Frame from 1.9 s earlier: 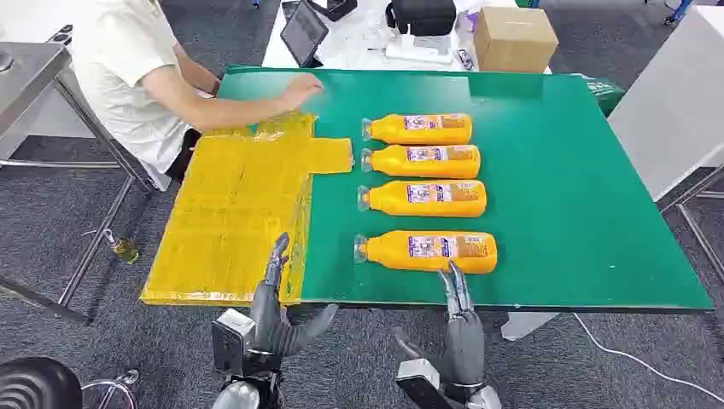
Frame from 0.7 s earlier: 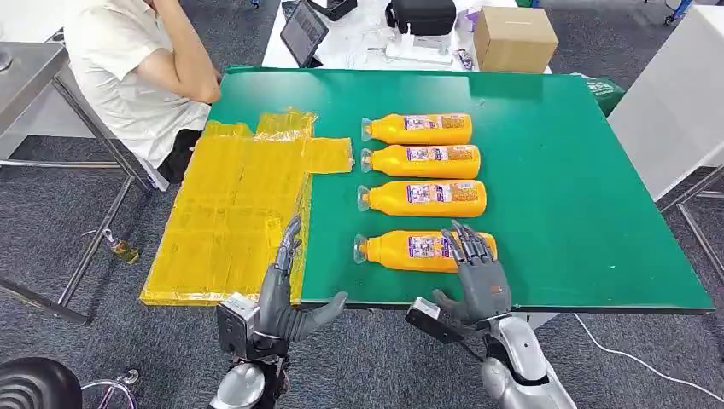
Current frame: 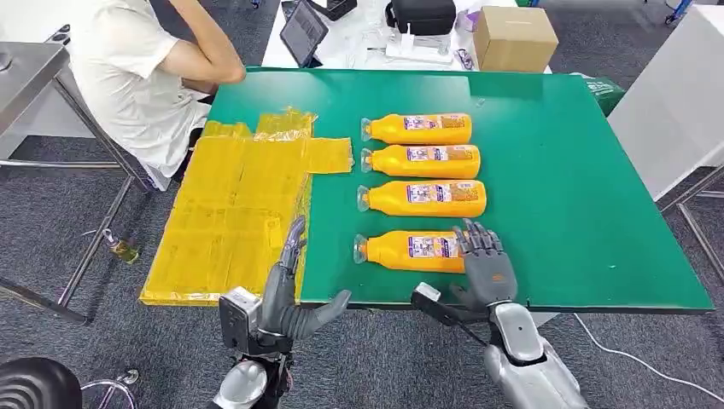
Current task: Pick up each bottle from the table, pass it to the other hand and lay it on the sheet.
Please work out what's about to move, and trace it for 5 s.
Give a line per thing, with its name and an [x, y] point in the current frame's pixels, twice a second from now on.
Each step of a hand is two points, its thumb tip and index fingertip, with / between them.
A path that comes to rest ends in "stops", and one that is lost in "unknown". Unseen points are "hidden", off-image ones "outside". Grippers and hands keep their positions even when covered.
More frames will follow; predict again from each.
orange detergent bottle: [428, 251] [428, 251] [427, 240] [409, 240] [391, 241] [368, 243] [344, 245] [320, 256] [302, 260] [296, 255] [282, 245]
left robot hand: [348, 291]/[302, 217] [348, 293]/[303, 218] [351, 290]/[308, 214] [341, 286]/[301, 219] [332, 281]/[294, 225] [337, 283]/[299, 228] [345, 286]/[305, 232] [339, 275]/[304, 222] [326, 266]/[292, 221] [314, 261]/[274, 226] [311, 253]/[256, 220]
right robot hand: [450, 286]/[456, 227] [452, 278]/[457, 220] [448, 266]/[457, 221] [427, 275]/[438, 229] [407, 284]/[420, 236] [386, 287]/[398, 239] [364, 289]/[374, 242] [347, 296]/[353, 247] [336, 308]/[336, 246] [346, 313]/[348, 239] [397, 290]/[421, 220]

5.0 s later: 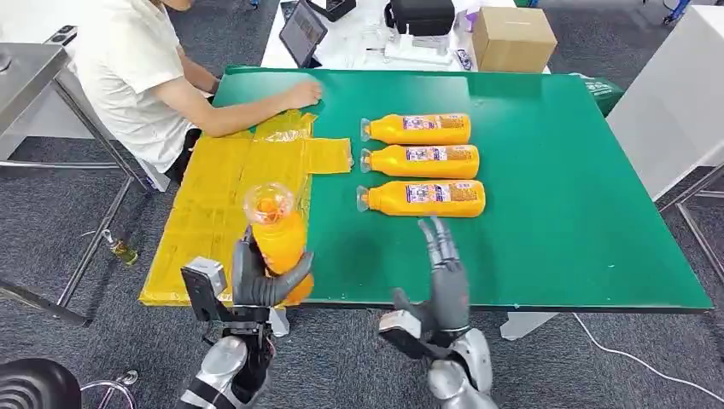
orange detergent bottle: [282, 245] [275, 232] [273, 242] [281, 243] [291, 245] [295, 249] [298, 251] [298, 241] [289, 195] [280, 150] [273, 114]
orange detergent bottle: [424, 199] [424, 199] [424, 199] [424, 199] [424, 199] [424, 199] [428, 205] [443, 230] [443, 236] [442, 242] [441, 244]
left robot hand: [311, 253]/[256, 220] [302, 246]/[262, 201] [296, 267]/[291, 211] [302, 265]/[296, 209] [315, 271]/[305, 209] [329, 279]/[319, 210] [326, 243]/[277, 176] [323, 236]/[258, 174] [337, 249]/[278, 181] [351, 262]/[299, 188] [363, 273]/[317, 193]
right robot hand: [397, 290]/[421, 220] [484, 269]/[543, 202] [452, 269]/[501, 201] [445, 269]/[490, 204] [443, 269]/[485, 208] [442, 270]/[481, 211] [432, 280]/[469, 219] [409, 296]/[441, 233] [426, 288]/[450, 228] [444, 281]/[460, 222] [458, 272]/[466, 218]
human hand on the right: [311, 82]/[321, 93] [312, 82]/[322, 93] [312, 82]/[322, 93] [312, 82]/[322, 93] [314, 83]/[324, 93] [325, 99]/[334, 110] [375, 164]/[376, 179] [403, 206]/[391, 227] [364, 169]/[358, 189] [326, 132]/[324, 150] [300, 110]/[302, 127]
human hand on the left: outside outside outside outside outside outside [234, 56]/[240, 47] [230, 80]/[241, 76] [222, 85]/[233, 81] [214, 91]/[225, 87] [208, 95]/[218, 92]

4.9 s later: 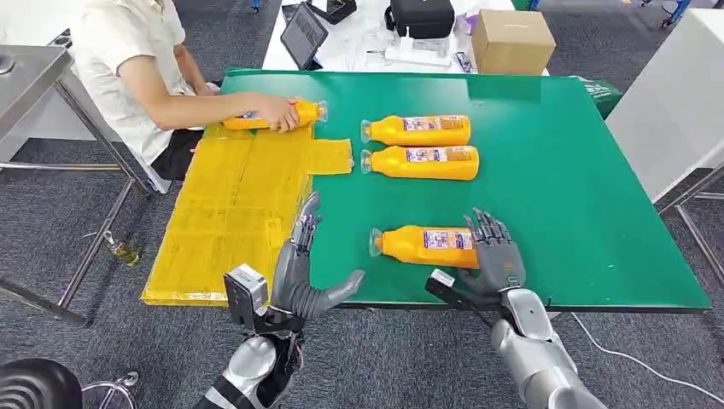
orange detergent bottle: [441, 246] [441, 237] [421, 227] [403, 219] [347, 236] [325, 245] [313, 249] [300, 252] [300, 234] [288, 237] [281, 244]
left robot hand: [362, 272]/[316, 193] [365, 275]/[324, 194] [347, 260]/[308, 205] [344, 261]/[306, 216] [350, 259]/[307, 220] [351, 257]/[312, 212] [342, 260]/[309, 210] [324, 272]/[296, 220] [324, 255]/[288, 211] [307, 256]/[294, 209] [301, 260]/[301, 216]
right robot hand: [458, 275]/[467, 218] [459, 263]/[462, 219] [439, 261]/[445, 221] [417, 263]/[430, 218] [369, 280]/[377, 232] [345, 287]/[355, 239] [333, 293]/[348, 236] [326, 304]/[348, 226] [433, 271]/[478, 198] [518, 260]/[581, 192] [522, 263]/[576, 203]
human hand on the right: [295, 102]/[297, 120] [317, 146]/[321, 155] stops

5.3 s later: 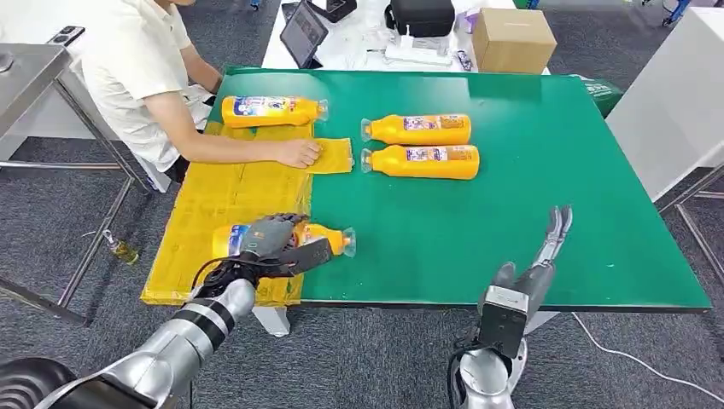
orange detergent bottle: [283, 243] [288, 240] [288, 240] [288, 240] [281, 222] [269, 171] [269, 133] stops
orange detergent bottle: [422, 162] [422, 162] [434, 188] [440, 220] [439, 244] [439, 244] [438, 242] [437, 240] [438, 240] [439, 240] [416, 240]
left robot hand: [305, 260]/[308, 216] [311, 260]/[307, 207] [330, 251]/[304, 183] [321, 242]/[266, 169] [288, 237]/[210, 167] [288, 236]/[211, 162] [298, 234]/[225, 156] [309, 238]/[244, 157] [324, 245]/[267, 160] [333, 250]/[282, 163] [339, 271]/[295, 189]
right robot hand: [508, 263]/[555, 208] [498, 266]/[540, 211] [460, 269]/[510, 216] [441, 275]/[489, 222] [456, 278]/[490, 225] [465, 273]/[485, 217] [454, 267]/[461, 209] [453, 261]/[457, 208] [460, 260]/[463, 216] [464, 261]/[467, 222] [433, 273]/[443, 228]
human hand on the right: [315, 142]/[320, 150] [316, 141]/[318, 150] [374, 173]/[367, 189] [405, 208]/[394, 228] [366, 220]/[359, 236] [314, 172]/[308, 187] [309, 147]/[304, 161] [301, 171]/[303, 182] stops

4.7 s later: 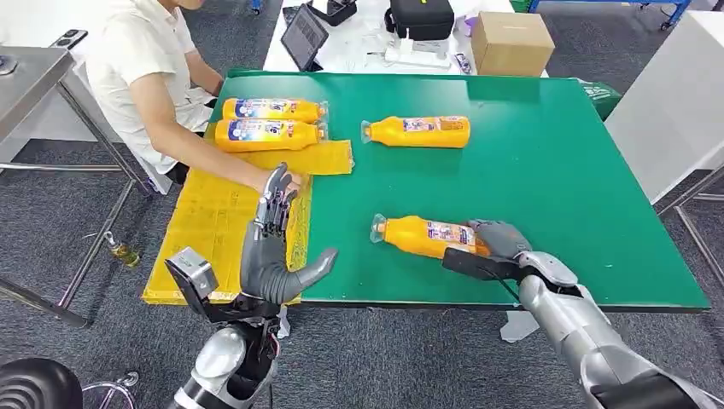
orange detergent bottle: [439, 240] [401, 240] [361, 252] [330, 271] [328, 275] [326, 279] [310, 260] [284, 240] [270, 242] [277, 245] [283, 245]
left robot hand: [335, 251]/[285, 164] [341, 284]/[301, 205] [352, 302]/[312, 227] [356, 296]/[322, 215] [355, 291]/[315, 227] [351, 291]/[308, 238] [332, 277]/[302, 222] [309, 266]/[298, 205] [298, 266]/[296, 208] [303, 266]/[300, 210] [315, 271]/[312, 213]
right robot hand: [465, 261]/[467, 223] [412, 281]/[427, 232] [368, 299]/[387, 244] [347, 319]/[358, 256] [339, 332]/[349, 250] [338, 329]/[345, 247] [437, 289]/[470, 214] [546, 269]/[592, 206] [553, 270]/[590, 219] [531, 269]/[564, 223] [521, 269]/[553, 224]

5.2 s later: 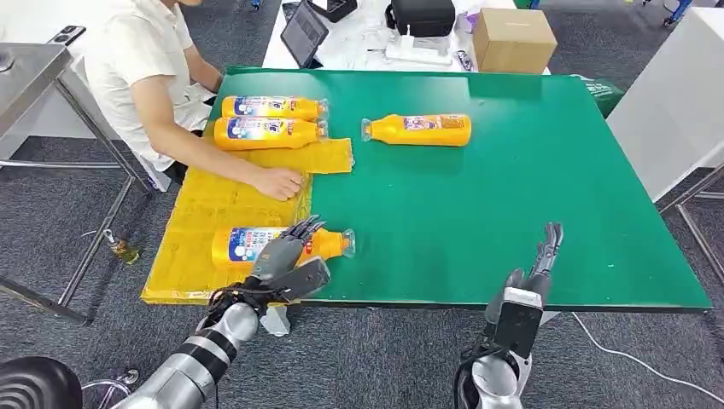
orange detergent bottle: [283, 246] [283, 246] [283, 246] [283, 246] [262, 197] [262, 171] [262, 159] stops
orange detergent bottle: [419, 130] [419, 130] [437, 227] [436, 243] [434, 241] [431, 237] [430, 235] [431, 235] [415, 237] [387, 235] [382, 230]
left robot hand: [320, 275]/[318, 216] [338, 261]/[293, 182] [336, 266]/[281, 189] [346, 271]/[295, 189] [356, 269]/[305, 186] [366, 271]/[319, 184] [372, 273]/[329, 184] [375, 275]/[334, 185] [364, 272]/[323, 193] [345, 272]/[304, 212] [344, 280]/[304, 221]
right robot hand: [518, 269]/[550, 224] [462, 270]/[511, 232] [420, 296]/[446, 237] [468, 275]/[477, 218] [462, 269]/[473, 210] [457, 260]/[462, 209] [455, 255]/[455, 212] [457, 257]/[454, 218] [441, 267]/[442, 225] [410, 280]/[422, 233] [400, 281]/[416, 233]
human hand on the right: [299, 173]/[302, 183] [395, 115]/[381, 133] [406, 210]/[388, 232] [377, 224]/[377, 245] [308, 189]/[296, 212] [329, 105]/[333, 121] [349, 75]/[364, 88] [353, 88]/[368, 101] stops

